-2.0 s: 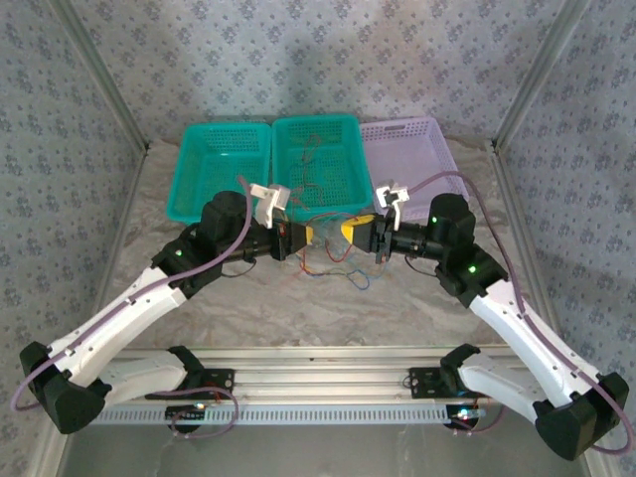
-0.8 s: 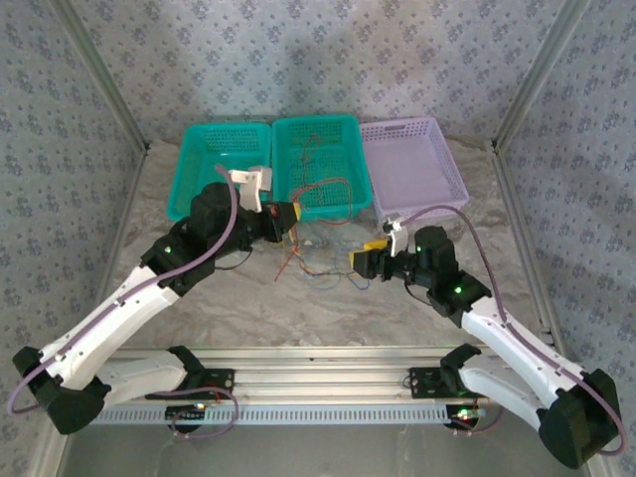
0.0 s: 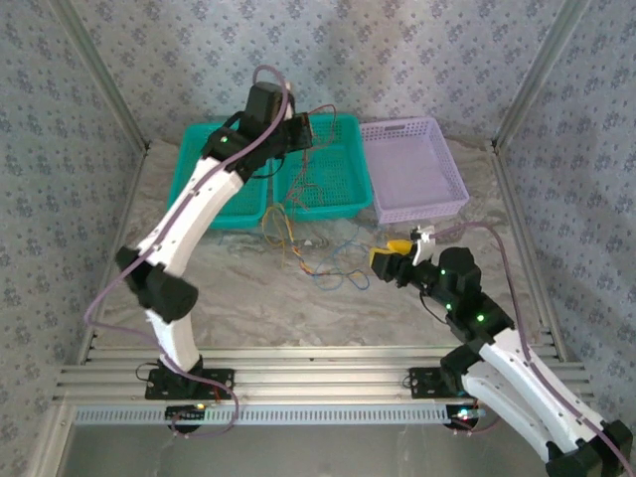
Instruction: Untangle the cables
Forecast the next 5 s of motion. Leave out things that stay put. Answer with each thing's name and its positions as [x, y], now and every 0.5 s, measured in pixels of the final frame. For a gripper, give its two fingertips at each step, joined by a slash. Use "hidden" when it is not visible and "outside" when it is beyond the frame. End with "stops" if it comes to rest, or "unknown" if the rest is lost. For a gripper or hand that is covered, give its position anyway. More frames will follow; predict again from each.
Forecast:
red cable: [311, 150] [322, 176] [322, 182] [322, 179] [322, 178] stops
red cable: [304, 235] [304, 235] [304, 235] [304, 235] [304, 235] [304, 235] [304, 235] [308, 224] [325, 236] [320, 250] [316, 257]
yellow cable: [294, 243] [294, 243] [294, 243] [294, 243] [294, 243] [294, 243] [294, 243] [296, 233] [311, 240] [303, 254] [297, 261]
blue cable: [307, 257] [307, 257] [307, 257] [307, 257] [307, 257] [307, 257] [307, 257] [307, 254] [310, 253] [300, 246] [293, 248]
robot's left gripper: [306, 130]/[306, 130] [323, 154]/[323, 154] [320, 170]/[336, 168] [309, 152]/[340, 149] [275, 174]/[315, 174] [244, 233]/[281, 227] [225, 253]/[260, 244] [218, 260]/[253, 250] [224, 255]/[257, 244] [228, 213]/[261, 200] [241, 204]/[269, 195]
robot's right gripper: [371, 250]/[388, 244] [373, 257]/[389, 251] [372, 260]/[388, 254] [373, 256]/[391, 251] [356, 269]/[375, 267] [295, 254]/[312, 247] [285, 247]/[294, 243] [289, 233]/[289, 233] [309, 245]/[309, 245] [308, 269]/[308, 268] [303, 277]/[304, 277]

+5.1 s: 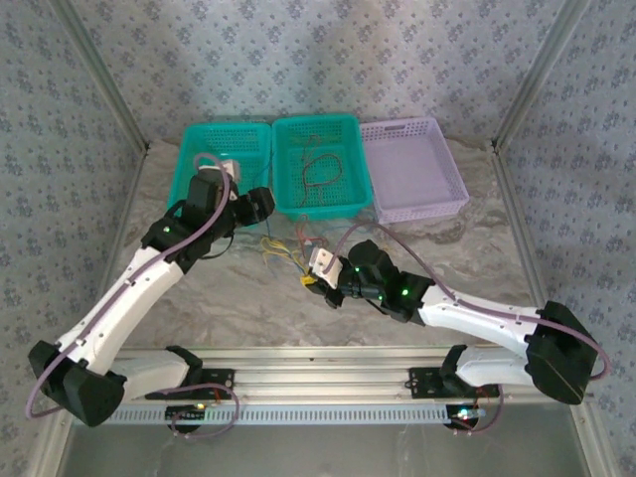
red cable: [316, 257] [315, 258] [327, 238] [320, 231] [310, 234] [331, 234] [363, 214] [385, 207] [376, 225] [360, 249] [344, 272]
yellow cable: [296, 262] [290, 262] [303, 247] [297, 244] [290, 252] [300, 254] [316, 234] [321, 225] [318, 240] [313, 261] [309, 281]
blue cable: [292, 248] [287, 252] [284, 242] [276, 246] [270, 255] [288, 253] [314, 236] [325, 229] [319, 242] [310, 261] [300, 279]
robot's left gripper: [244, 203]/[267, 196] [260, 197]/[260, 197] [238, 207]/[238, 207] [221, 213]/[221, 213] [232, 224]/[233, 224] [249, 228]/[249, 228] [245, 232]/[245, 232] [238, 224]/[239, 224] [233, 225]/[233, 225] [228, 239]/[228, 239] [238, 254]/[239, 254]
robot's right gripper: [303, 278]/[303, 278] [302, 279]/[302, 278] [316, 254]/[317, 253] [323, 255]/[327, 250] [324, 259]/[339, 246] [304, 243]/[312, 237] [350, 210]/[350, 209] [380, 202]/[380, 202] [379, 204]/[379, 204] [354, 210]/[369, 206] [339, 230]/[357, 222]

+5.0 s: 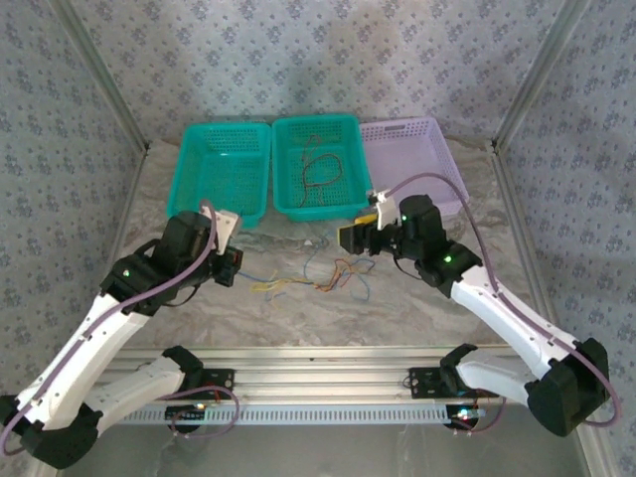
red cable: [344, 272] [343, 278] [342, 282] [343, 283] [346, 281] [345, 281] [353, 247] [361, 214] [370, 180] [362, 223] [357, 253]
yellow cable: [309, 281] [304, 288] [303, 292] [304, 291] [309, 293] [309, 293] [316, 272] [324, 250] [331, 229] [329, 261] [329, 282]
blue cable: [300, 279] [300, 287] [305, 292] [305, 291] [310, 292] [310, 292] [320, 271] [329, 249] [339, 228] [333, 259] [330, 279]
robot's left gripper: [239, 254]/[239, 254] [251, 262]/[252, 262] [260, 268]/[260, 268] [258, 267]/[258, 267] [262, 271]/[263, 271] [263, 271]/[263, 272] [262, 272]/[263, 272] [273, 276]/[273, 276] [278, 281]/[278, 281] [270, 278]/[270, 278] [275, 272]/[275, 272]
robot's right gripper: [339, 231]/[356, 223] [344, 278]/[361, 272] [337, 278]/[353, 272] [336, 280]/[351, 276] [330, 272]/[343, 269] [329, 275]/[341, 272] [341, 280]/[342, 280] [326, 208]/[326, 208] [374, 169]/[374, 169] [356, 198]/[356, 198] [339, 240]/[339, 240]

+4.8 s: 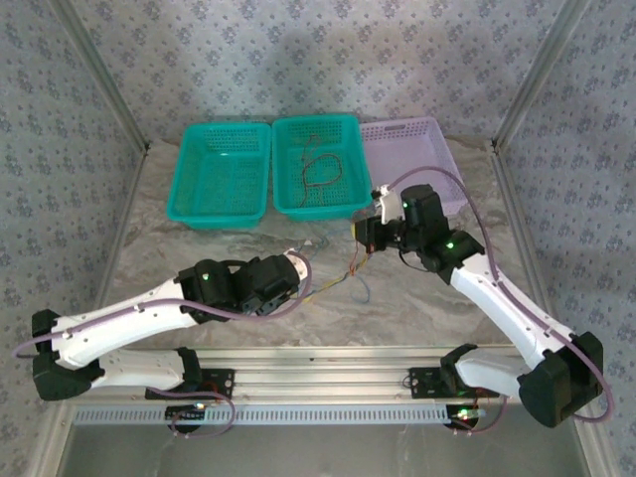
red cable: [358, 248] [356, 259] [366, 261] [374, 262] [374, 267] [375, 269] [377, 265] [380, 260] [374, 253] stops
yellow cable: [328, 280] [330, 284] [336, 286] [343, 286] [349, 287] [355, 289] [360, 295] stops
blue cable: [329, 277] [331, 282] [335, 284] [341, 285] [347, 288] [353, 291] [357, 298] [361, 306] [360, 306] [355, 307] [354, 307]
robot's left gripper: [274, 277]/[274, 277] [281, 263]/[282, 263] [286, 270]/[287, 271] [294, 281]/[294, 281] [293, 289]/[293, 289] [297, 294]/[297, 295] [300, 294]/[300, 294] [288, 269]/[309, 292] [325, 259]/[346, 288] [337, 222]/[362, 242] [345, 239]/[365, 251]
robot's right gripper: [353, 228]/[353, 228] [328, 250]/[336, 247] [358, 235]/[385, 231] [385, 253]/[409, 259] [399, 257]/[419, 272] [398, 240]/[410, 252] [401, 242]/[401, 243] [405, 222]/[405, 222] [389, 208]/[389, 208] [383, 207]/[383, 207] [380, 205]/[380, 205]

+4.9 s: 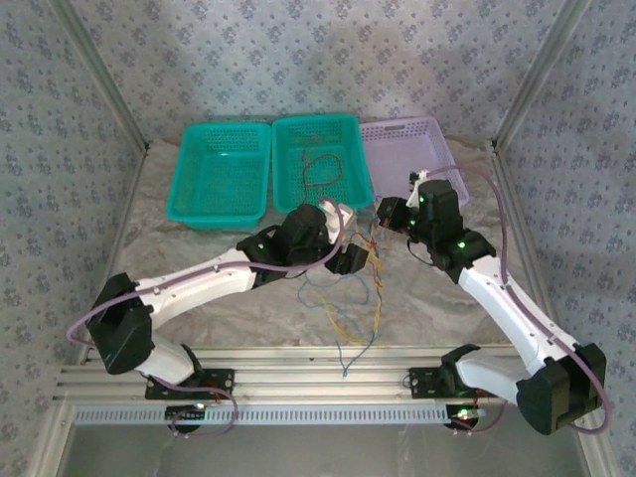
red cable: [370, 253] [368, 253] [325, 249] [282, 246] [243, 241] [215, 235] [207, 212] [275, 175] [319, 160] [323, 174] [322, 178]
yellow cable: [362, 299] [362, 297] [355, 282] [348, 266] [347, 255] [365, 262] [381, 277] [378, 281] [373, 283] stops
blue cable: [354, 307] [355, 305] [352, 284] [349, 262] [347, 249] [350, 268] [362, 286] [357, 297] [351, 302] stops
robot's left gripper: [345, 238]/[366, 251] [359, 242]/[359, 242] [310, 229]/[310, 229] [252, 236]/[252, 236] [209, 238]/[209, 238] [177, 230]/[177, 230] [168, 217]/[168, 217] [259, 159]/[259, 159] [304, 125]/[304, 125] [310, 158]/[323, 161] [321, 150]/[349, 159]
robot's right gripper: [380, 205]/[380, 205] [381, 204]/[381, 204] [429, 195]/[429, 195] [447, 203]/[447, 203] [458, 215]/[458, 215] [472, 230]/[472, 230] [481, 238]/[481, 238] [466, 235]/[466, 235] [453, 231]/[453, 231] [451, 227]/[451, 227] [448, 220]/[448, 220]

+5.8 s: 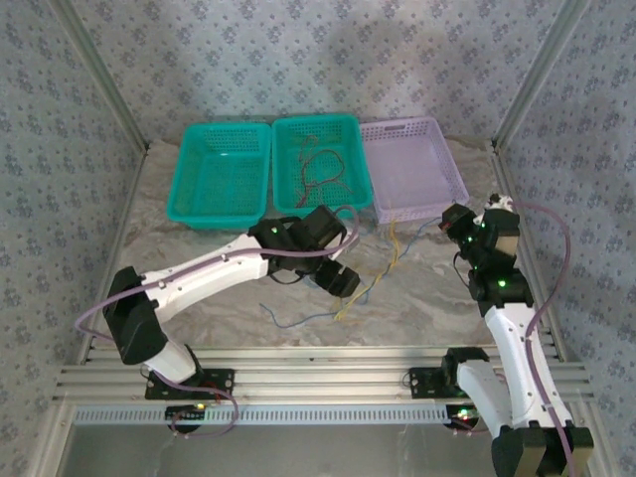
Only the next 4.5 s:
blue cable: [353, 288] [352, 286] [352, 286] [358, 284] [357, 278] [356, 274] [352, 276] [347, 280] [345, 285] [345, 286]
robot's left gripper: [327, 268]/[351, 285] [340, 286]/[357, 297] [344, 298]/[353, 304] [348, 300]/[348, 300] [330, 279]/[330, 279] [279, 276]/[279, 276] [279, 283]/[293, 293] [315, 283]/[333, 296] [318, 292]/[331, 302] [322, 298]/[333, 306]
robot's right gripper: [450, 208]/[450, 208] [449, 205]/[449, 205] [449, 204]/[449, 204] [449, 204]/[449, 204] [453, 224]/[453, 224] [471, 237]/[472, 237] [457, 229]/[457, 229] [441, 224]/[441, 224] [438, 220]/[438, 220] [436, 221]/[436, 221]

